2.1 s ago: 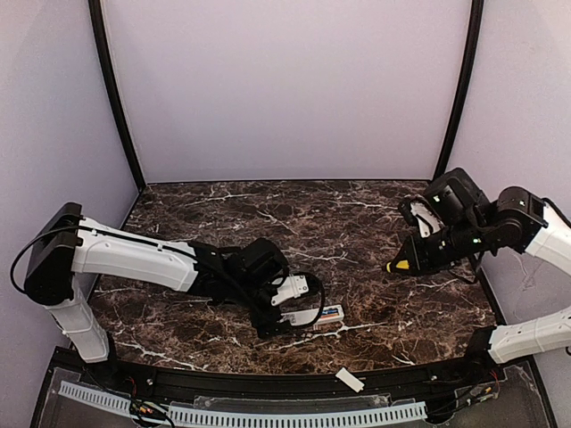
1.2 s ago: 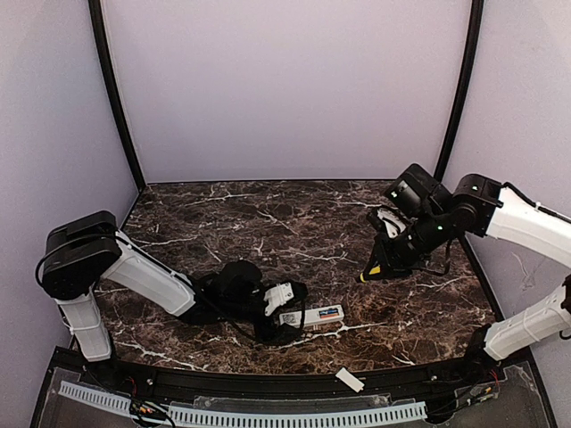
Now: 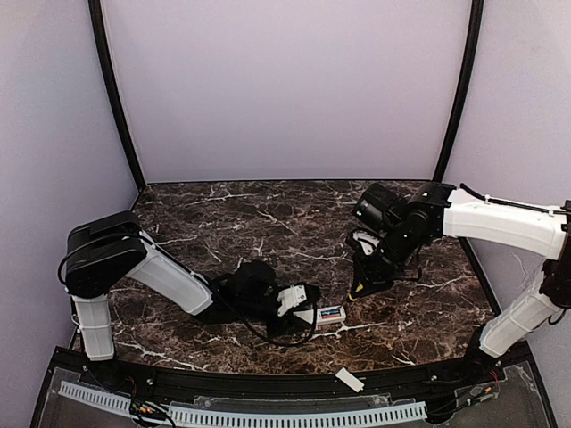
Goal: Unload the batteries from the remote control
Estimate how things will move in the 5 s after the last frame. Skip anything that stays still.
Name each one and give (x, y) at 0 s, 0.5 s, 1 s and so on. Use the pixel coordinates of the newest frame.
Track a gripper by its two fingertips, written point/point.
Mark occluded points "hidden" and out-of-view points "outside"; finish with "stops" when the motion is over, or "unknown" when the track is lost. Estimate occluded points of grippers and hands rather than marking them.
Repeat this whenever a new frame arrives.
white remote control: (314, 317) (316, 311) (310, 274) (305, 255) (305, 269) (296, 277) stops
yellow and black screwdriver: (354, 293) (364, 275) (376, 258) (383, 247) (386, 246) (378, 245) (358, 254) (343, 259) (341, 265) (338, 266) (335, 266)
orange battery: (331, 317) (332, 310) (324, 269) (318, 250) (321, 266) (312, 275) stops
robot's left gripper: (308, 314)/(310, 326) (307, 309)/(310, 322) (297, 272)/(304, 284) (291, 255)/(298, 266) (291, 264)/(296, 278) (284, 271)/(288, 286) stops
robot's right gripper: (353, 295)/(359, 295) (362, 278)/(368, 277) (376, 257)/(382, 257) (382, 248)/(387, 248) (384, 247)/(389, 246) (373, 246)/(378, 245) (354, 257)/(358, 256) (339, 261)/(343, 259) (339, 268)/(344, 266) (337, 268)/(342, 267) (332, 267)/(337, 266)

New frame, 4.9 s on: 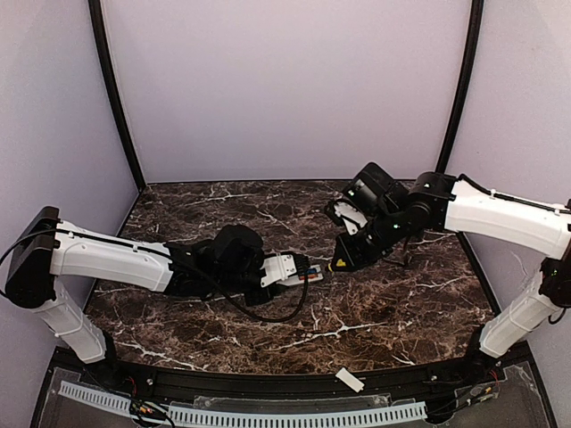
white remote control: (292, 277) (292, 278) (293, 279) (292, 279) (290, 281) (287, 282) (285, 281) (285, 281) (284, 280) (280, 286) (279, 287)
yellow and black screwdriver: (335, 266) (337, 267) (338, 268) (337, 269) (334, 271) (334, 272) (336, 271) (336, 271) (331, 269) (325, 277) (330, 278)
orange battery: (309, 276) (309, 277) (309, 278) (308, 279) (306, 280) (303, 282) (302, 280) (302, 280) (300, 279) (295, 286) (294, 287)
robot's left gripper: (283, 272)/(286, 287) (282, 273)/(285, 288) (282, 273)/(286, 288) (282, 273)/(286, 288) (281, 274)/(284, 289) (278, 278)/(281, 293) (276, 276)/(280, 291) (276, 276)/(279, 291) (275, 275)/(279, 290) (271, 280)/(274, 295) (271, 280)/(274, 295)
robot's right gripper: (333, 267)/(338, 265) (335, 269)/(340, 268) (337, 270)/(342, 269) (335, 272)/(340, 270) (332, 272)/(337, 270) (331, 277)/(335, 275) (332, 274)/(336, 273) (332, 274)/(336, 272) (328, 272)/(332, 270) (321, 280)/(325, 278) (328, 280)/(331, 279)

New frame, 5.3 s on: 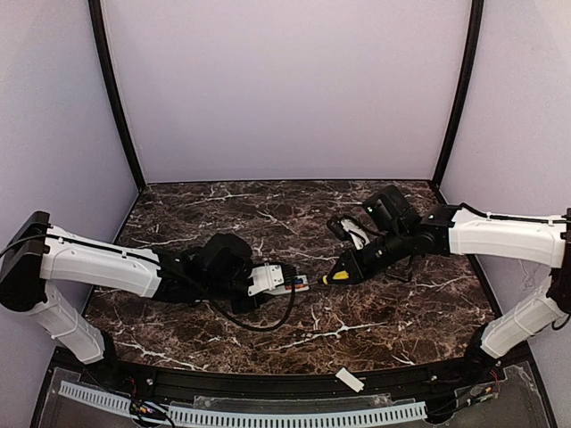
white remote control: (278, 286) (278, 286) (277, 286) (284, 282) (294, 277) (294, 276) (294, 276) (293, 276) (288, 277) (282, 278) (280, 284)
yellow and black screwdriver: (333, 277) (333, 277) (333, 277) (327, 271) (326, 264) (343, 263) (344, 264) (345, 264) (336, 267) (323, 267) (330, 274)
orange battery: (294, 286) (294, 286) (294, 286) (301, 281) (310, 274) (310, 274) (310, 274) (309, 275) (304, 276) (297, 277) (296, 283)
robot's left gripper: (270, 281)/(274, 296) (270, 281)/(273, 296) (269, 281)/(273, 296) (270, 281)/(273, 296) (282, 269)/(286, 284) (282, 269)/(286, 284) (282, 269)/(286, 284) (281, 270)/(285, 285) (279, 272)/(283, 287) (274, 272)/(278, 287) (272, 278)/(275, 293)
robot's right gripper: (327, 281)/(331, 279) (326, 280)/(330, 279) (326, 280)/(330, 279) (326, 279)/(329, 278) (310, 268)/(312, 266) (337, 265)/(340, 264) (340, 265)/(344, 264) (342, 266)/(347, 265) (335, 269)/(340, 267) (323, 268)/(328, 266) (324, 277)/(328, 275)

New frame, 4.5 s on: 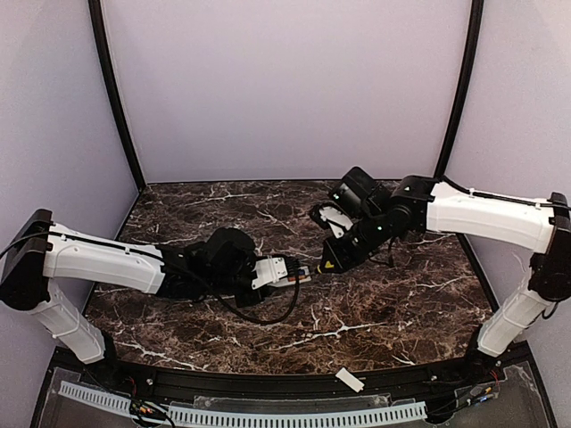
white remote control: (282, 278) (280, 284) (278, 285) (271, 286) (271, 287) (271, 287) (271, 288) (271, 288) (276, 287) (284, 283) (289, 278)
yellow and black screwdriver: (323, 267) (330, 275) (333, 276) (329, 277) (330, 278) (330, 278) (330, 278) (331, 278) (326, 274) (322, 269) (323, 266)
orange battery: (297, 277) (296, 283) (294, 285) (288, 286) (288, 287) (288, 287) (288, 288) (288, 288) (293, 325) (308, 372) (324, 392)
robot's left gripper: (273, 273)/(277, 288) (272, 279)/(275, 293) (270, 280)/(273, 295) (264, 281)/(267, 296) (263, 282)/(267, 297) (263, 283)/(266, 298) (263, 283)/(266, 298) (264, 283)/(267, 298) (271, 280)/(274, 295) (271, 280)/(274, 295) (278, 269)/(282, 285)
robot's right gripper: (322, 269)/(326, 267) (325, 277)/(329, 276) (327, 279)/(330, 278) (323, 280)/(326, 279) (323, 281)/(326, 280) (323, 281)/(326, 281) (323, 281)/(325, 281) (323, 280)/(326, 280) (312, 274)/(313, 273) (313, 274)/(314, 273) (316, 270)/(319, 269)

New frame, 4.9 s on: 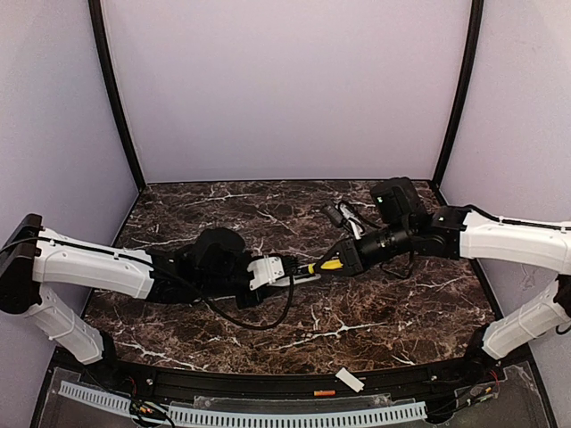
white remote control: (289, 279) (289, 270) (290, 261) (285, 267) (283, 274) (280, 297) (281, 301) stops
yellow and black screwdriver: (322, 267) (331, 258) (340, 249) (355, 252) (367, 255) (366, 260) (364, 262) (362, 264) (361, 256) stops
robot's left gripper: (277, 271)/(281, 286) (278, 269)/(282, 284) (275, 260)/(281, 275) (274, 253)/(284, 264) (274, 274)/(287, 280) (271, 297)/(285, 301) (271, 303)/(284, 306) (271, 304)/(289, 308) (273, 302)/(298, 308) (277, 289)/(301, 296) (254, 271)/(273, 277)
robot's right gripper: (315, 269)/(318, 268) (317, 268)/(320, 266) (333, 250)/(336, 249) (351, 248)/(355, 248) (361, 256)/(365, 256) (361, 260)/(365, 260) (360, 262)/(364, 262) (358, 264)/(362, 264) (356, 258)/(360, 258) (359, 255)/(363, 255) (361, 254)/(365, 254)

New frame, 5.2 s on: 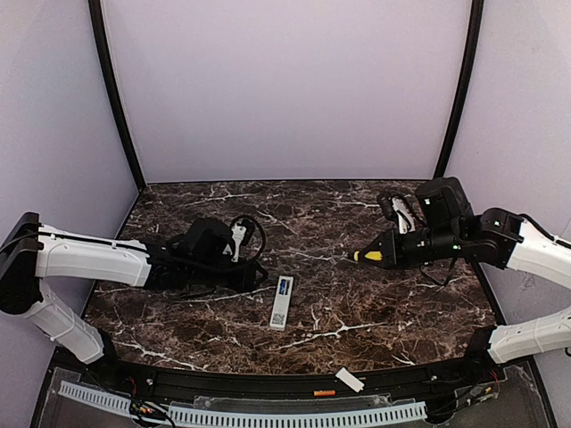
yellow and black screwdriver: (365, 256) (345, 273) (323, 279) (310, 279) (307, 280) (306, 280) (305, 279) (305, 279) (305, 278) (303, 277) (300, 274)
robot's left gripper: (252, 272)/(267, 276) (254, 287)/(262, 288) (259, 290)/(266, 291) (263, 295)/(270, 296) (265, 292)/(272, 293) (269, 290)/(275, 291) stops
robot's right gripper: (360, 256)/(364, 256) (341, 274)/(345, 275) (319, 280)/(323, 281) (306, 280)/(311, 281) (303, 282)/(308, 283) (303, 281)/(307, 282) (303, 280)/(307, 281) (303, 280)/(307, 281) (303, 280)/(307, 281) (301, 277)/(306, 279) (300, 282)/(304, 283)

